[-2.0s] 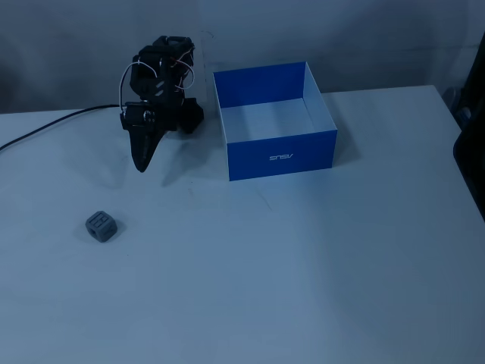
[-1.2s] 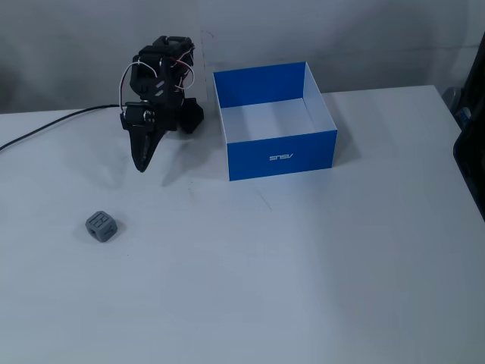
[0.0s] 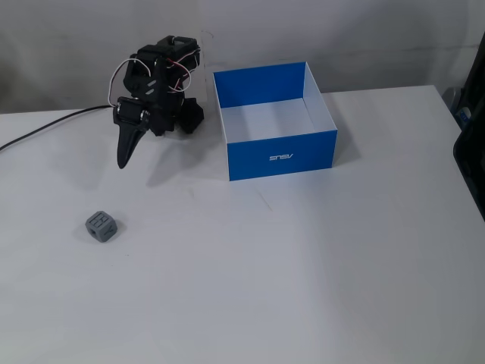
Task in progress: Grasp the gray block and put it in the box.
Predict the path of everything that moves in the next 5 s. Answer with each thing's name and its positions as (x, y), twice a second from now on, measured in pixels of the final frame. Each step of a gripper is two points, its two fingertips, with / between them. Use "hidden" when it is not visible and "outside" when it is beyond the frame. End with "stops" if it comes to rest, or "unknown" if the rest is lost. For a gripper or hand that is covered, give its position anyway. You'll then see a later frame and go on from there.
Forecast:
black gripper: (120, 168)/(122, 168) (126, 169)/(128, 169) (118, 167)/(145, 171) (96, 155)/(133, 166) (104, 168)/(139, 176) (100, 177)/(134, 185) (91, 187)/(126, 196) (82, 199)/(117, 207) (87, 208)/(124, 215) (89, 215)/(125, 223) (85, 215)/(116, 225)

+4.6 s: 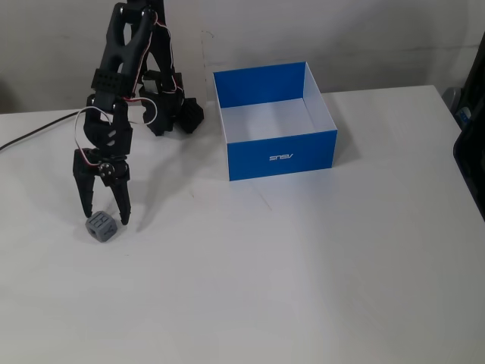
gray block: (102, 227) (94, 226) (86, 225) (86, 218) (100, 197) (124, 177) (154, 149) (186, 116) (217, 83) (246, 73) hidden
black gripper: (89, 217)/(124, 224) (84, 215)/(114, 225) (80, 213)/(103, 225) (83, 205)/(102, 218) (98, 183)/(115, 197) (123, 163)/(139, 176) (151, 137)/(168, 147) (178, 106)/(198, 110) (205, 75)/(228, 74) (234, 67)/(258, 63) (250, 69)/(271, 63)

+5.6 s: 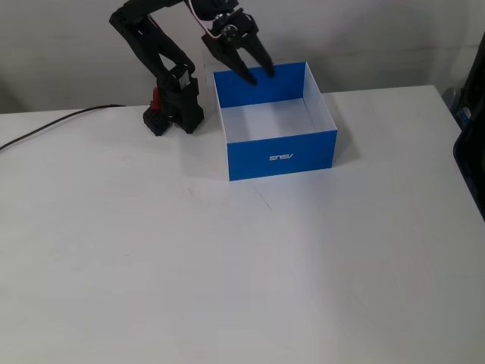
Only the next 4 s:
black gripper: (255, 83)/(272, 76) (212, 93)/(215, 93) (151, 107)/(153, 107) (126, 116)/(128, 116) (142, 137)/(144, 137) (159, 159)/(160, 159) (161, 166)/(163, 166) (160, 170)/(162, 170) (160, 172)/(161, 172)

